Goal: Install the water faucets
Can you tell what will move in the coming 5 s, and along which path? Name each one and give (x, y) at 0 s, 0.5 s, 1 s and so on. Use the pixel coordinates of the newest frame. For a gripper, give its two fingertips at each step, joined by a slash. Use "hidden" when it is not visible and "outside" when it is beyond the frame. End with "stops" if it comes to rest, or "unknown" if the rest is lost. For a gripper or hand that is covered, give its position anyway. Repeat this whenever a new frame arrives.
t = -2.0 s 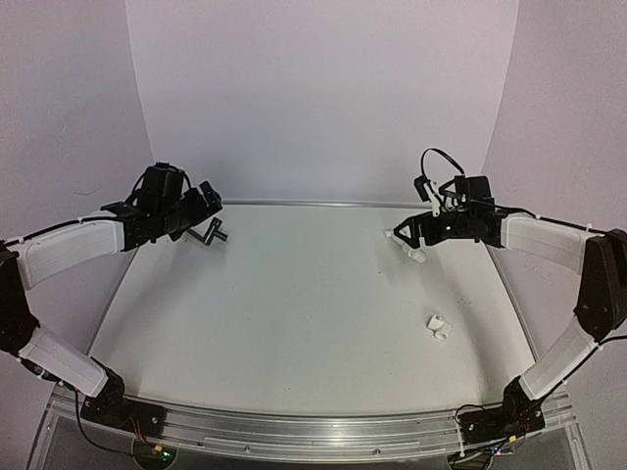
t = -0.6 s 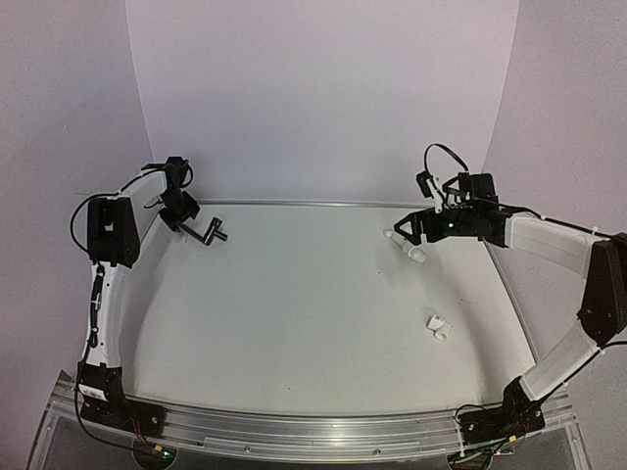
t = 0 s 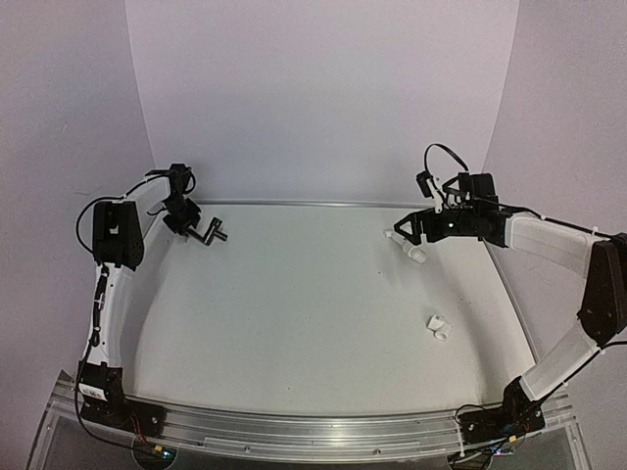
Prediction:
dark metal faucet: (206, 232) (218, 242) (281, 274) (305, 291) stops
white pipe elbow fitting: (439, 327) (439, 327) (439, 327) (439, 327) (439, 327) (434, 326) (412, 321) (406, 319) (406, 319) (394, 284) (379, 235)
robot's left gripper: (185, 236)/(194, 229) (203, 245)/(207, 242) (260, 269)/(265, 266) (284, 289)/(289, 286) (293, 291)/(307, 279) (286, 289)/(310, 269) (286, 255)/(308, 235) (299, 252)/(318, 234) (293, 255)/(313, 236) (286, 251)/(307, 231) (293, 257)/(312, 242)
robot's right gripper: (397, 227)/(422, 219) (398, 224)/(424, 216) (405, 232)/(430, 219) (438, 282)/(456, 252) (449, 326)/(459, 297) (445, 345)/(451, 323) (440, 322)/(442, 313) (422, 300)/(429, 275) (408, 327)/(416, 306) (409, 328)/(414, 319) (385, 267)/(390, 257)

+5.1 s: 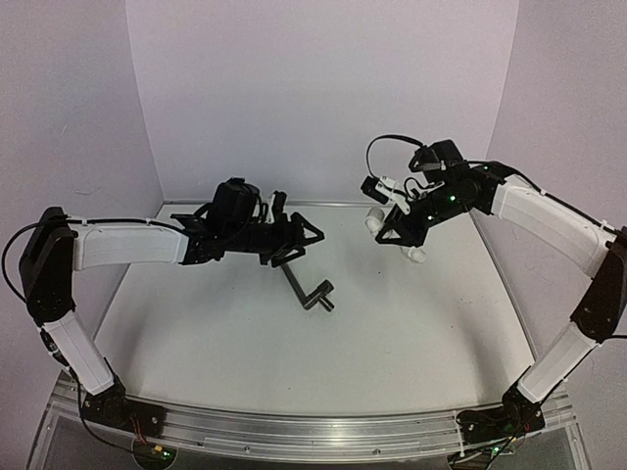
white pipe elbow fitting: (375, 222) (365, 227) (355, 232) (350, 243) (358, 269) (382, 321) (381, 327) stops
robot's left gripper: (304, 252)/(323, 237) (327, 244)/(344, 231) (339, 246)/(352, 237) (343, 244)/(351, 239) (347, 267)/(357, 265) (378, 317)/(389, 323) (374, 323)/(386, 334) (368, 313)/(394, 339) (303, 244)/(326, 261) (316, 260)/(330, 283) (316, 266)/(335, 290)
robot's right gripper: (378, 240)/(383, 229) (358, 252)/(362, 240) (351, 255)/(356, 243) (350, 258)/(357, 239) (400, 215)/(420, 189) (417, 200)/(441, 183) (413, 202)/(437, 186) (411, 204)/(434, 188) (410, 211)/(431, 194) (408, 218)/(428, 200) (409, 220)/(428, 202)

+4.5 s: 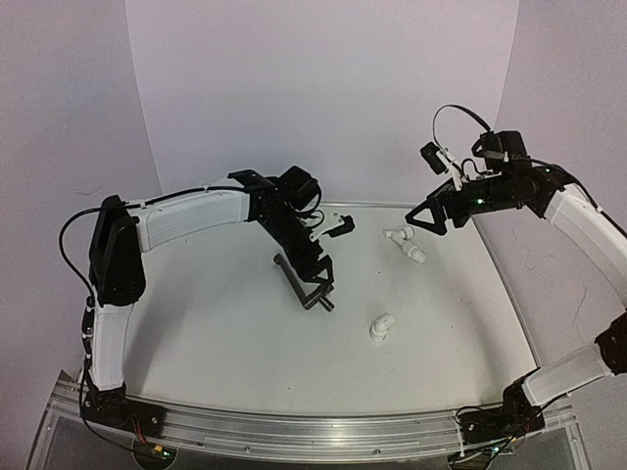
dark metal faucet: (307, 288) (307, 288) (307, 288) (307, 288) (307, 288) (308, 289) (312, 285) (316, 242) (320, 199) (330, 179) (344, 167)
robot's left gripper: (316, 260)/(330, 283) (316, 266)/(335, 290) (298, 268)/(314, 296) (305, 286)/(314, 310) (310, 290)/(314, 310) (318, 297)/(321, 313) (325, 299)/(326, 307) (326, 274)/(330, 280) (330, 200)/(337, 198) (350, 179)/(354, 176) (355, 146)/(354, 138)
robot's right gripper: (408, 218)/(428, 200) (409, 220)/(428, 202) (427, 224)/(446, 201) (431, 242)/(451, 219) (428, 244)/(448, 223) (428, 245)/(448, 223) (427, 246)/(448, 224) (419, 239)/(438, 219) (405, 220)/(419, 202) (398, 204)/(404, 188) (362, 212)/(368, 187)

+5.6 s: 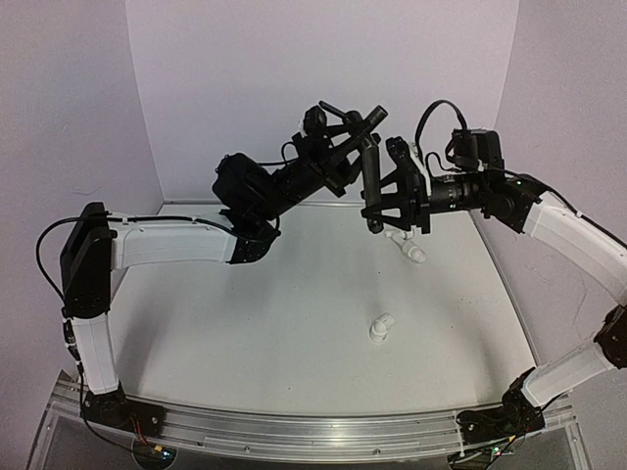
dark metal faucet: (362, 159) (374, 160) (375, 163) (375, 162) (361, 176) (343, 193) (315, 216) (285, 240) (265, 256) (265, 257) (267, 263)
robot's left gripper: (375, 135)/(367, 124) (389, 135)/(379, 122) (397, 130)/(385, 117) (399, 132)/(382, 115) (392, 131)/(380, 120) (371, 185)/(368, 177) (326, 198)/(332, 193) (297, 260)/(305, 257) (287, 250)/(294, 247) (287, 254)/(295, 251) (290, 259)/(298, 257)
robot's right gripper: (363, 213)/(362, 197) (366, 211)/(365, 206) (367, 215)/(366, 210) (368, 210)/(366, 205) (367, 212)/(365, 200) (374, 221)/(376, 182) (403, 281)/(407, 236) (397, 318)/(387, 284) (387, 333)/(375, 307) (384, 330)/(377, 316) (386, 307)/(381, 294)

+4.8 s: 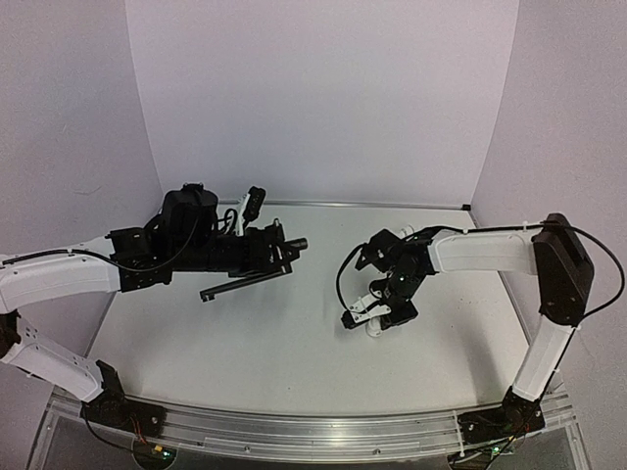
dark metal faucet: (265, 260) (272, 266) (290, 262) (310, 263) (317, 264) (323, 265) (328, 267) (328, 267) (329, 267) (327, 261) (324, 251)
white pipe elbow fitting: (377, 324) hidden (408, 220) (401, 240) (399, 256) (394, 264) (393, 265) (393, 264) (394, 263) (391, 257) (387, 247)
robot's left gripper: (289, 257)/(297, 254) (299, 271)/(305, 269) (312, 264)/(311, 262) (333, 270)/(329, 265) (342, 272)/(337, 267) (349, 271)/(347, 266) (354, 277)/(354, 272) (357, 277)/(359, 274) (358, 279)/(359, 279) (355, 266)/(357, 269) (351, 259)/(353, 266)
robot's right gripper: (383, 327)/(378, 315) (403, 234)/(402, 216) (412, 227)/(414, 208) (405, 240)/(410, 227) (402, 258)/(407, 247) (399, 265)/(402, 253) (396, 264)/(399, 253) (398, 263)/(400, 251) (397, 267)/(399, 251) (394, 260)/(396, 239) (390, 259)/(390, 235)

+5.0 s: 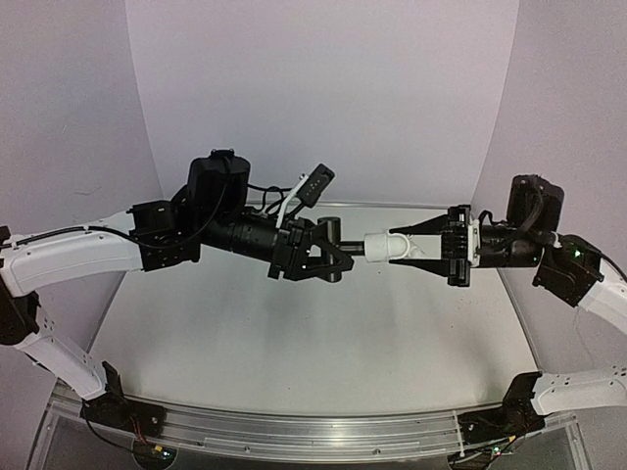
dark metal faucet: (324, 251) (320, 239) (318, 240) (321, 264) (323, 282) (327, 289) (325, 282) (322, 279) (321, 282) (320, 287) (330, 293)
white pipe elbow fitting: (387, 247) (381, 234) (385, 222) (404, 222) (400, 268) (399, 284) (397, 282) (393, 278) (389, 278) (384, 276) (374, 258)
robot's left gripper: (351, 259)/(353, 266) (347, 239)/(352, 249) (338, 233)/(344, 246) (344, 268)/(348, 279) (348, 293)/(350, 300) (354, 299)/(355, 304) (350, 288)/(352, 291) (353, 289)/(353, 291) (350, 297)/(353, 299) (347, 298)/(350, 298) (361, 299)/(363, 299)
robot's right gripper: (390, 259)/(390, 235) (384, 242)/(386, 224) (380, 235)/(380, 221) (411, 231)/(412, 203) (407, 266)/(410, 250) (403, 290)/(407, 278) (401, 289)/(405, 278) (397, 275)/(402, 264) (391, 282)/(394, 271) (384, 278)/(387, 267) (370, 247)/(373, 237)

